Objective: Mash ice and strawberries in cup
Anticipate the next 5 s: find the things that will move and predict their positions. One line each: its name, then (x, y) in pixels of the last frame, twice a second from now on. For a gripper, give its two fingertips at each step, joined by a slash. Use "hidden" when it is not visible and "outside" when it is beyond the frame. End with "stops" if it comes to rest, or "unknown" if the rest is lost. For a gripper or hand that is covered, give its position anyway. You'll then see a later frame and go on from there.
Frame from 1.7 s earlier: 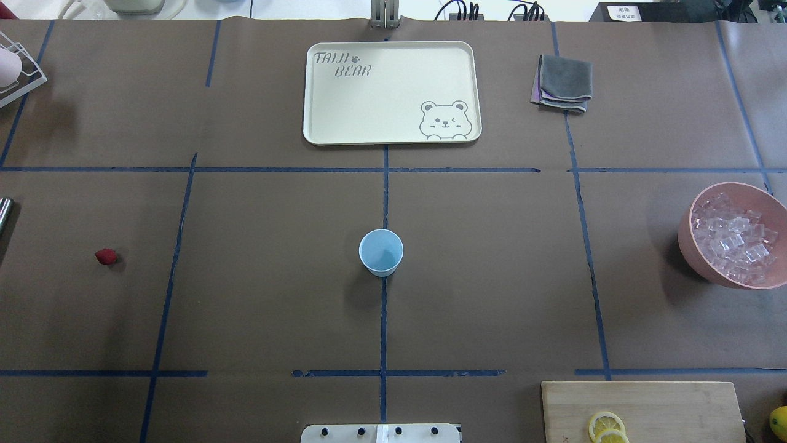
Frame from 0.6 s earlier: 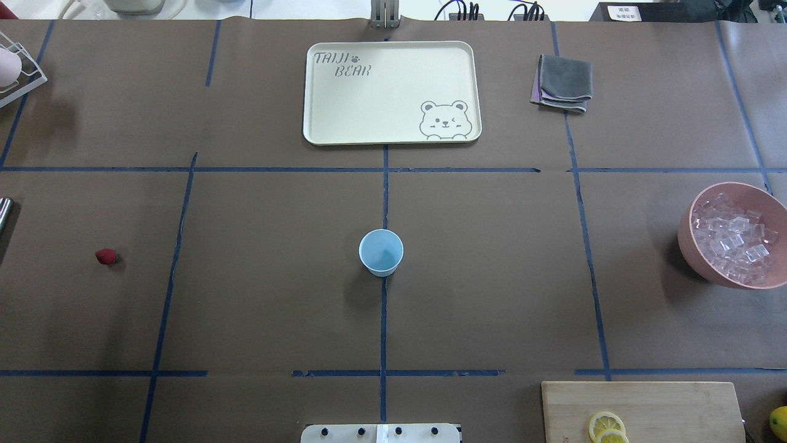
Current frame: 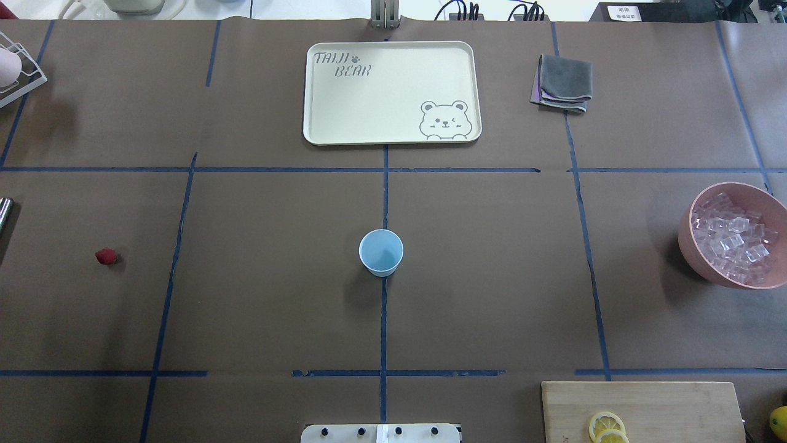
robot's right gripper: outside outside outside outside (771, 253)/outside (756, 264)/(780, 253) (750, 266)/(774, 256) (746, 262)/(769, 252) stops

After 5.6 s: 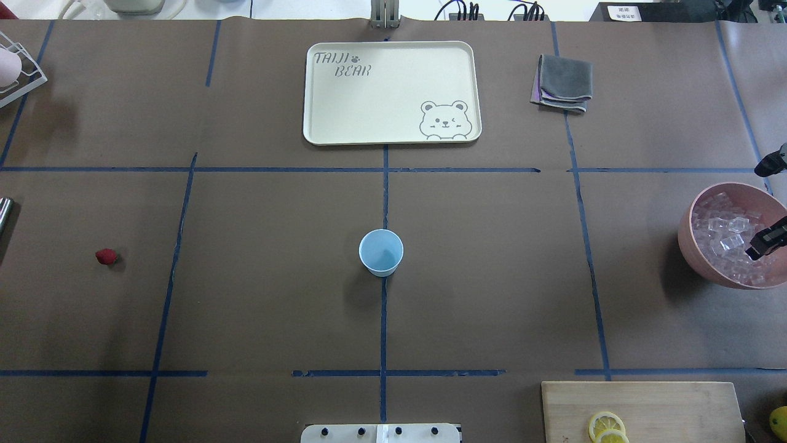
clear ice cube: (759, 251) hidden hidden hidden (571, 175) (471, 204) (420, 230) (396, 244) (387, 250) (384, 252) (381, 254)
robot's right gripper: (746, 257)/(755, 253) (769, 245)/(778, 241) (786, 206)/outside (690, 161)/(701, 160) (538, 177)/(550, 177) (443, 212)/(456, 212) (401, 235)/(414, 235) (383, 246)/(396, 245) (373, 248)/(386, 248) stops

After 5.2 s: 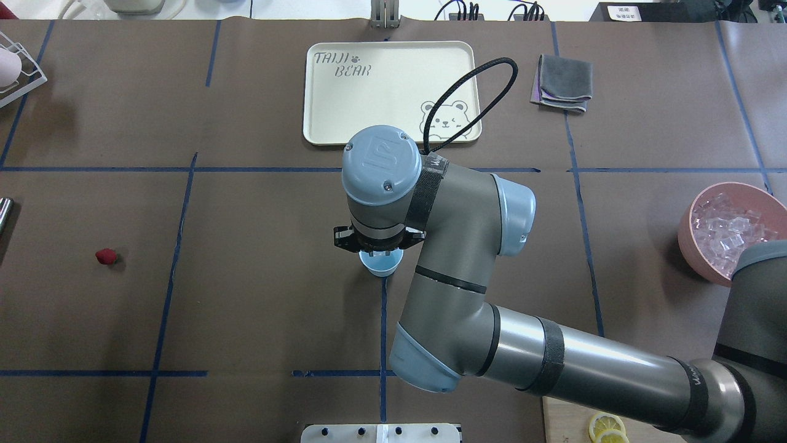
robot's right gripper: (367, 252)/(385, 251) (363, 252)/(389, 250) (351, 250)/(400, 247) (349, 248)/(401, 245) (401, 222)/(454, 221) (518, 207)/(573, 205) (640, 201)/(696, 197) (727, 214)/(776, 207) (738, 226)/(784, 219) (721, 240)/(765, 231) (714, 249)/(754, 240)

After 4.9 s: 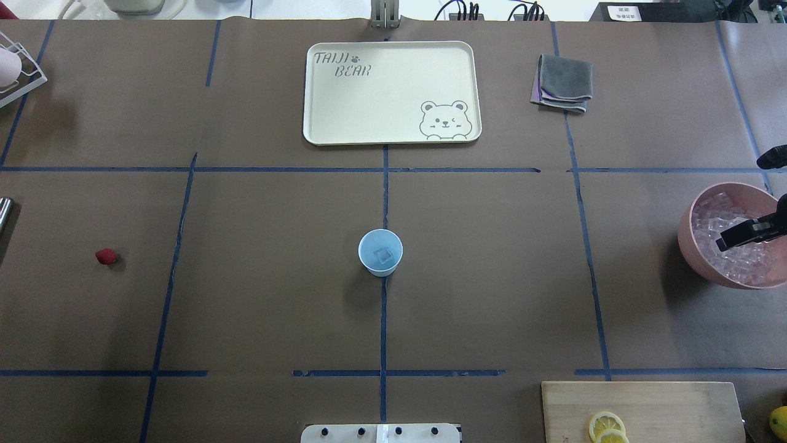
clear ice cube: (730, 242) (730, 242) (730, 242) (730, 242) (730, 242) (730, 242) (730, 242) (734, 242) (731, 224) (654, 213) (548, 210)
robot's right gripper: (715, 248)/(756, 239) (711, 251)/(749, 242) (713, 252)/(743, 244) (714, 252)/(741, 245) (714, 252)/(740, 246) (710, 249)/(736, 242) (713, 249)/(735, 243) (721, 246)/(732, 244) (729, 231)/(740, 229) (655, 195)/(668, 192) (507, 217)/(520, 215)

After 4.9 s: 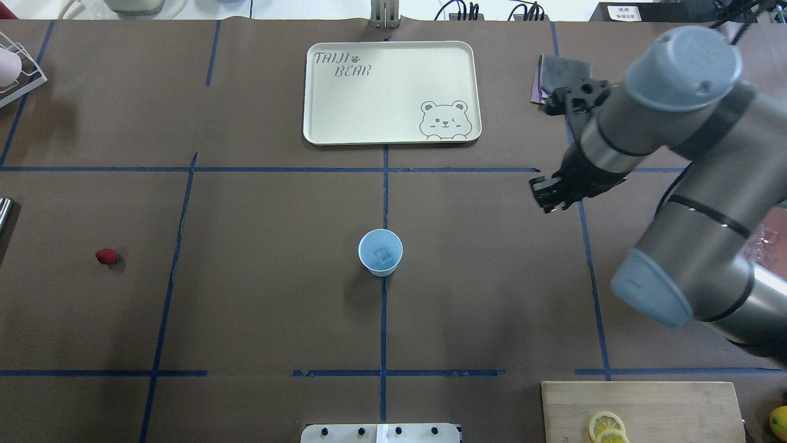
clear ice cube: (556, 208) (472, 225) (373, 244) (376, 249) (380, 255) (375, 259) stops
robot's right gripper: (539, 210)/(552, 207) (404, 232)/(418, 232) (365, 244)/(378, 243) (367, 249)/(381, 249) (371, 255)/(385, 254) (363, 256)/(392, 254) (352, 253)/(400, 252) (350, 244)/(403, 245) (443, 217)/(497, 218) (567, 207)/(623, 201) (674, 188)/(733, 182)

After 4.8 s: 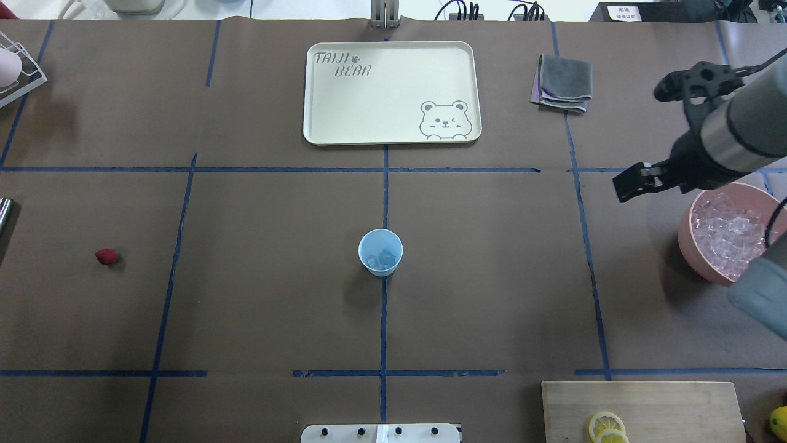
robot's right gripper: (630, 196)/(686, 188) (695, 187)/(753, 184) (716, 195)/(769, 197) (718, 204)/(769, 208) (719, 207)/(767, 211) (718, 210)/(761, 213) (710, 216)/(751, 218) (715, 227)/(756, 227) (714, 228)/(753, 228) (714, 228)/(749, 229) (716, 228)/(745, 229)

